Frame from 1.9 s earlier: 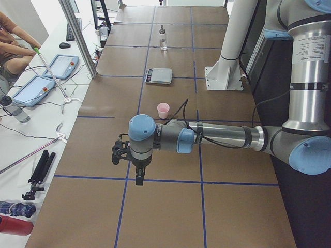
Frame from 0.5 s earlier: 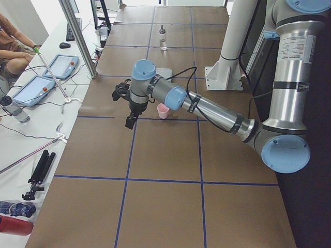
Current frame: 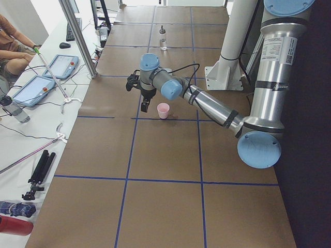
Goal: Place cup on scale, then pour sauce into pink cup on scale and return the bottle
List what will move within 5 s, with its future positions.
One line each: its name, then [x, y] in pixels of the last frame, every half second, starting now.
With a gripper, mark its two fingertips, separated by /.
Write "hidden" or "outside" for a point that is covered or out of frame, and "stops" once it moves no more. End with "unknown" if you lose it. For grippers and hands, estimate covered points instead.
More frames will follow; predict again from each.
pink cup: [163, 111] [163, 111] [163, 111] [163, 111] [163, 111] [163, 111] [163, 111] [163, 109] [162, 93] [161, 77] [161, 68]
robot's left gripper: [145, 112]/[150, 99] [157, 110]/[157, 98] [160, 117]/[159, 105] [162, 119]/[160, 108] [163, 120]/[162, 109] [164, 119]/[164, 109] [164, 117]/[164, 113] [164, 116]/[164, 113] [168, 107]/[168, 107] [166, 83]/[166, 82] [161, 66]/[161, 66]

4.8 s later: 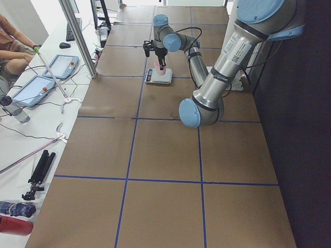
robot's left gripper: [162, 71]/[162, 71] [162, 66]/[162, 66] [164, 68]/[164, 68] [163, 70]/[163, 70] [162, 71]/[162, 70] [163, 70]/[160, 62] [163, 69]/[161, 59] [161, 72]/[160, 62] [156, 87]/[159, 77] [141, 109]/[151, 101] [127, 128]/[141, 122]
robot's right gripper: [162, 4]/[163, 0] [162, 4]/outside [162, 4]/[163, 0] [162, 4]/[163, 0] [162, 4]/outside [165, 2]/outside [175, 7]/[176, 3] [180, 19]/[181, 15] [180, 28]/[181, 23] [176, 32]/[176, 27] [174, 37]/[173, 32]

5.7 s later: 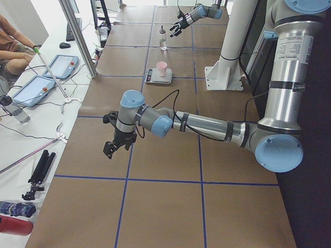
robot's left gripper: [110, 157]/[126, 150] [111, 162]/[127, 153] [111, 165]/[126, 157] [108, 165]/[123, 156] stops
robot's right gripper: [172, 38]/[172, 32] [171, 39]/[171, 32] [170, 41]/[170, 34] [170, 42]/[170, 35] [169, 45]/[169, 39] [168, 46]/[168, 39] [166, 44]/[166, 37] [165, 44]/[166, 37] [164, 46]/[164, 39] [162, 46]/[163, 39] [161, 45]/[161, 40]

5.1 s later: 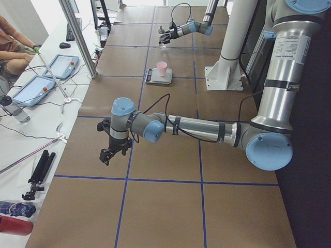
clear glass sauce bottle: [162, 38] [161, 33] [159, 28] [157, 29] [156, 30] [156, 34] [156, 39] [155, 44] [156, 45] stops
robot's left gripper: [107, 164]/[123, 155] [107, 162]/[123, 154] [108, 161]/[123, 152] [108, 160]/[123, 152] [108, 162]/[124, 153] [118, 172]/[132, 160] [126, 176]/[139, 162] [126, 176]/[139, 163] [125, 175]/[138, 161] stops
robot's right gripper: [161, 44]/[161, 40] [158, 40]/[158, 36] [158, 35]/[157, 30] [156, 37]/[156, 31] [155, 38]/[154, 31] [155, 42]/[154, 34] [153, 47]/[152, 39] [153, 50]/[152, 42] stops

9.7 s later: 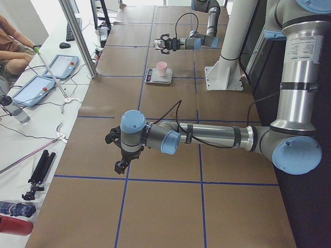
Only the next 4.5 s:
clear glass sauce bottle: [160, 44] [159, 40] [159, 36] [159, 35] [160, 35] [161, 36] [161, 37] stops
robot's left gripper: [123, 171]/[136, 158] [122, 167]/[135, 153] [122, 164]/[136, 151] stops
robot's right gripper: [157, 50]/[157, 42] [158, 46]/[158, 38] [157, 43]/[158, 38] [156, 40]/[158, 36] [158, 39]/[160, 35] [159, 42]/[161, 38] stops

